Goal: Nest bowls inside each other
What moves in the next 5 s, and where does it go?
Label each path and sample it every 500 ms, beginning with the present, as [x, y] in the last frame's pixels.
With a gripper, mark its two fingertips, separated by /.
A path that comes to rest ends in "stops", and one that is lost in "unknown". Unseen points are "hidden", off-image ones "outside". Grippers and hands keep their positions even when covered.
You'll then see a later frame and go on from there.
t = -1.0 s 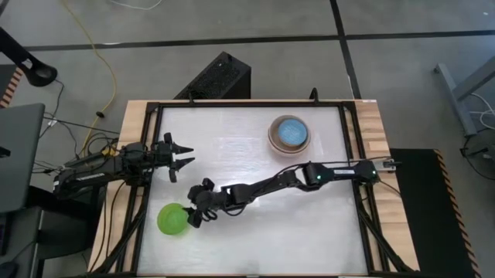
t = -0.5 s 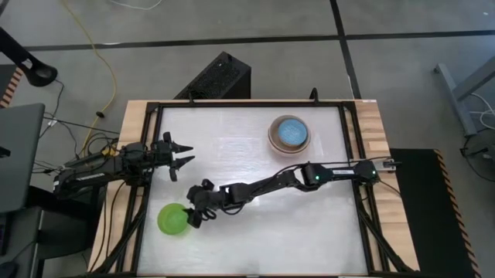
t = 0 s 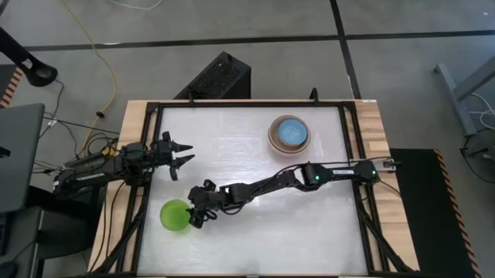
green bowl: [176, 215] [189, 208] [199, 208] [208, 208] [233, 196] [268, 149] [282, 138] [292, 129] stops
robot's right gripper: [186, 211]/[191, 198] [191, 206]/[197, 194] [201, 201]/[207, 190] [212, 198]/[213, 196] [236, 183]/[236, 183] [275, 137]/[275, 137] [298, 122]/[298, 122] [298, 124]/[298, 124] [293, 127]/[294, 126] [293, 128]/[295, 127] [295, 125]/[301, 122]

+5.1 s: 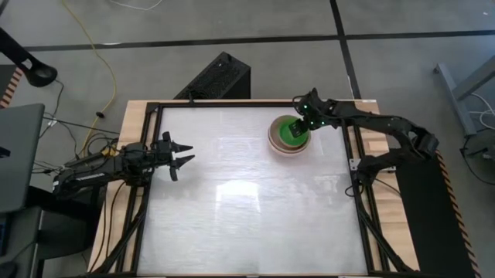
robot's right gripper: [295, 126]/[302, 122] [289, 118]/[297, 112] [261, 156]/[263, 146] [273, 167]/[273, 165] [290, 165]/[290, 164] [301, 163]/[301, 163] [305, 162]/[305, 162] stops

